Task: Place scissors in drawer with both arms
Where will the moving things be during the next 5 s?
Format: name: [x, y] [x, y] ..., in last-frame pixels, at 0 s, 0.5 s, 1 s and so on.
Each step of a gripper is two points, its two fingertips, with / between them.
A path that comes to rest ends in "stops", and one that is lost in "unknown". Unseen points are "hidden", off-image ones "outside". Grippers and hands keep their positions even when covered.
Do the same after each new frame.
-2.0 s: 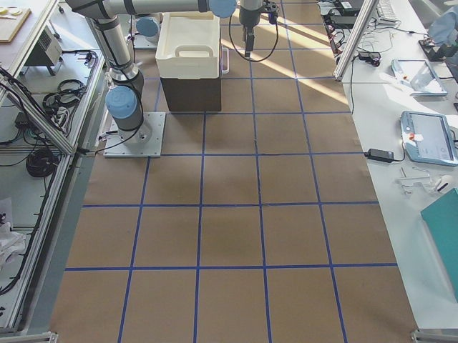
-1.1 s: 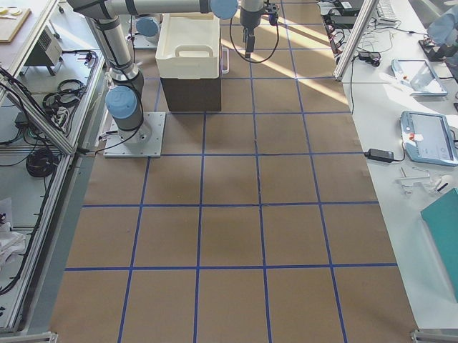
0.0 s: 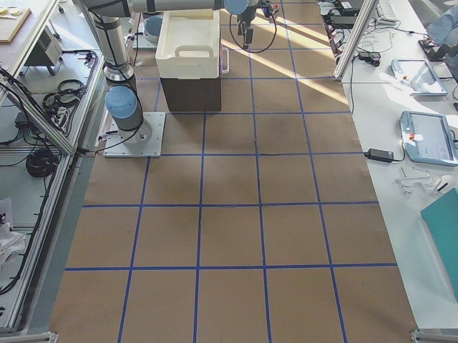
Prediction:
wooden drawer with white handle: [204, 64] [204, 64] [204, 64] [204, 64] [204, 64] [204, 64] [204, 64] [205, 64] [208, 64] [216, 64] [224, 64]
robot's left gripper: outside outside outside outside [278, 2]/[265, 4] [279, 7]/[266, 8] [279, 11]/[266, 12] [279, 14]/[267, 14] [276, 14]/[268, 15] [274, 13]/[270, 14] [274, 11]/[270, 11]
robot's right gripper: [240, 37]/[245, 49] [236, 39]/[250, 50] [233, 47]/[250, 54] [228, 52]/[244, 57] [227, 56]/[242, 60] [226, 59]/[241, 63] [224, 60]/[239, 65] [224, 62]/[237, 67] [229, 62]/[239, 65] [238, 62]/[248, 65] [245, 64]/[255, 67]

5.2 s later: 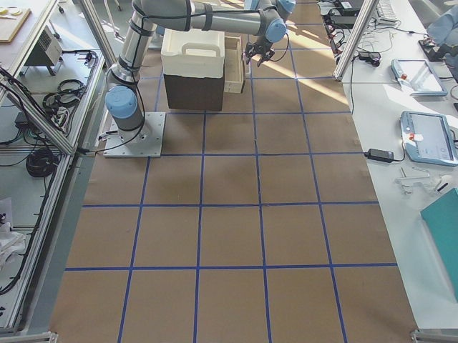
wooden drawer with white handle: [226, 64] [230, 65] [235, 65] [239, 65] stops
robot's left gripper: [274, 9]/[270, 9] [273, 4]/[268, 4] [273, 1]/[268, 1] [272, 3]/[266, 2] [269, 8]/[264, 8] [266, 13]/[260, 13] [263, 15]/[258, 15] [260, 17]/[254, 17] [253, 29]/[247, 29] [245, 41]/[239, 40] [243, 47]/[237, 46]
robot's right gripper: [247, 64]/[257, 67] [252, 66]/[261, 68] [256, 67]/[266, 69] [259, 67]/[269, 68] [263, 68]/[272, 69] [263, 68]/[273, 69] [265, 60]/[281, 60] [265, 43]/[284, 42] [249, 34]/[268, 38] [235, 25]/[246, 36] [232, 23]/[234, 36]

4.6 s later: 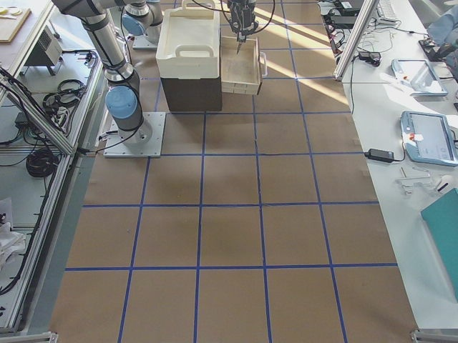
orange-handled scissors: [240, 41] [240, 46] [240, 51] [241, 56] [241, 60] stops
robot's left gripper: [244, 42]/[238, 42] [243, 48]/[237, 47] [244, 53]/[238, 52] [244, 54]/[238, 53] [250, 46]/[234, 45] [252, 30]/[235, 32] [251, 7]/[240, 14] outside outside outside outside
robot's right gripper: [235, 24]/[243, 35] [233, 24]/[235, 37] [243, 31]/[241, 46] stops

